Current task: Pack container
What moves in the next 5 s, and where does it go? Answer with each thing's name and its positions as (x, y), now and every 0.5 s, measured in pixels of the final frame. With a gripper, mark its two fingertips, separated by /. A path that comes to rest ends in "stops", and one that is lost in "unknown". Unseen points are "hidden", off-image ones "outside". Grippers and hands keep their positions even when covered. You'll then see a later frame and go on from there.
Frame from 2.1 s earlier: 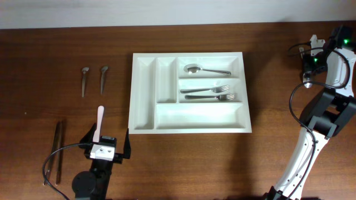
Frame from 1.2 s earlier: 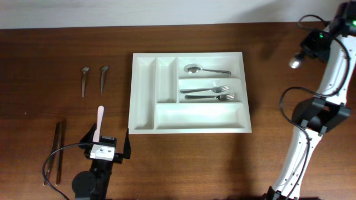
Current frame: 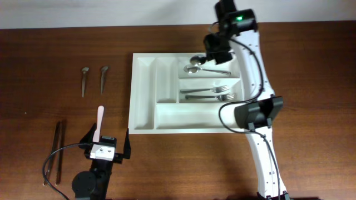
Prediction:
large metal spoon: (214, 58) (212, 62) (210, 66) (208, 68) (207, 69) stops
robot's left gripper: (96, 124)/(126, 129) (96, 124)/(126, 129) (96, 124)/(126, 129) (96, 124)/(126, 129) (96, 124)/(126, 129) (96, 124)/(126, 129) (96, 124)/(126, 129) (96, 124)/(126, 129) (96, 124)/(126, 129) (96, 124)/(126, 129) (79, 131)/(113, 135)
robot's right gripper: (206, 59)/(207, 59) (208, 58)/(208, 59) (208, 64)/(208, 64) (209, 55)/(212, 67) (229, 27)/(249, 42) (285, 28)/(318, 29) (289, 66)/(323, 66) (290, 97)/(319, 102) (293, 97)/(322, 102) (294, 93)/(323, 98) (294, 93)/(323, 98)

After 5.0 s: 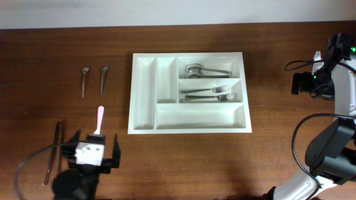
robot's left gripper: (79, 131)/(113, 135) (56, 113)/(94, 116) (29, 133)/(65, 127) (39, 125)/(69, 121) (51, 128)/(78, 124) (49, 136)/(75, 131) (40, 138)/(67, 134) (41, 146)/(68, 143) (42, 141)/(69, 137) (43, 146)/(69, 142) (45, 148)/(72, 145)

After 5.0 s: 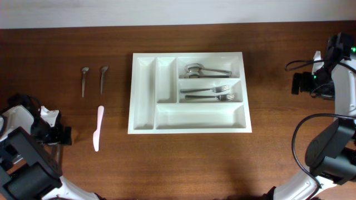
metal tongs: (56, 152) (56, 152) (56, 152) (56, 152) (59, 152) (65, 141) (71, 122) (115, 93) (156, 82) (177, 86) (193, 104)
robot's left gripper: (45, 148)/(72, 145) (49, 152)/(75, 148) (49, 151)/(75, 148) (50, 151)/(76, 147) (58, 150)/(70, 149) (63, 149)/(65, 148) (71, 116)/(74, 116) (116, 83)/(118, 82) (157, 77)/(159, 75) (177, 82)/(178, 80) (188, 109)/(189, 107)

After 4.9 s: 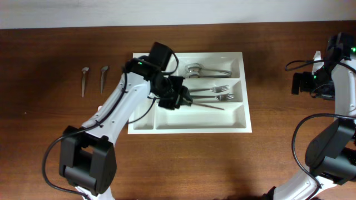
metal tongs: (193, 103) (194, 106) (194, 109) (196, 112) (200, 114) (203, 113) stops
robot's left gripper: (190, 104)/(191, 102) (188, 111)/(188, 109) (188, 111)/(188, 108) (192, 112)/(193, 110) (195, 115)/(196, 112) (198, 116)/(200, 106) (202, 109)/(204, 98) (192, 81)/(200, 63) (121, 70)/(149, 57) (46, 68)/(75, 56) (74, 69)/(101, 67)

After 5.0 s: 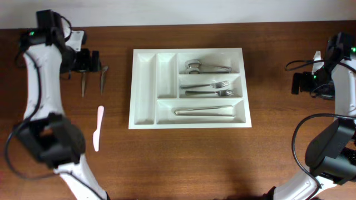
small metal teaspoon: (103, 78) (103, 78) (103, 78) (103, 78) (103, 78) (103, 78) (103, 78) (104, 78) (103, 78) (103, 70) (112, 63)
robot's left gripper: (75, 69)/(101, 68) (85, 70)/(109, 72) (89, 76)/(112, 77) (94, 81)/(116, 82) (95, 79)/(117, 80) (100, 77)/(122, 77) (101, 78)/(112, 78) (104, 78)/(108, 78) (106, 77)/(107, 77) (106, 73)/(106, 73) (115, 55)/(115, 55)

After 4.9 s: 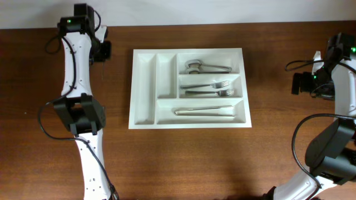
small metal teaspoon: (103, 64) (136, 59) (145, 68) (147, 84) (150, 87) stops
robot's left gripper: (107, 58)/(107, 58) (141, 55)/(141, 55) (148, 67)/(148, 67) (145, 81)/(145, 81) (141, 81)/(147, 80) (97, 60)/(119, 58) (61, 66)/(86, 64) (68, 74)/(91, 73) (72, 77)/(94, 76) (76, 83)/(97, 81) (80, 83)/(93, 81)

